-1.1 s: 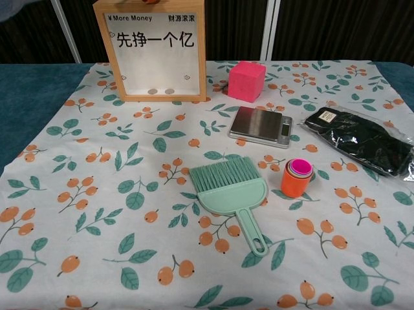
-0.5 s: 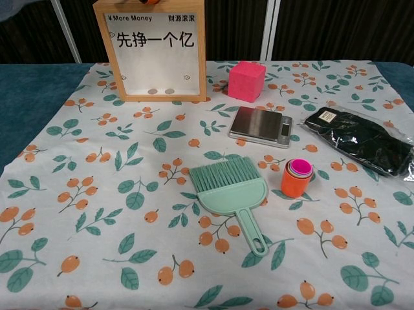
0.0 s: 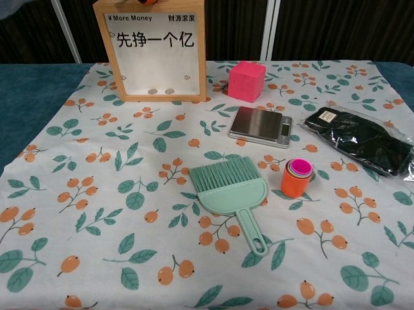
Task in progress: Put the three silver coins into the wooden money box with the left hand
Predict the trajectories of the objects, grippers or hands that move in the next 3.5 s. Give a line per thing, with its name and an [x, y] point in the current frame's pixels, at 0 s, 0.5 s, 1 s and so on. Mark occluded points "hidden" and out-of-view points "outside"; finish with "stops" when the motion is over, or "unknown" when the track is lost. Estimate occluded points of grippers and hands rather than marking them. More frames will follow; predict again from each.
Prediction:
silver coin: hidden hidden hidden [152, 39] [169, 91] stops
robot's left hand: [163, 4] [163, 4] [161, 2] [157, 4] outside outside [3, 25] outside

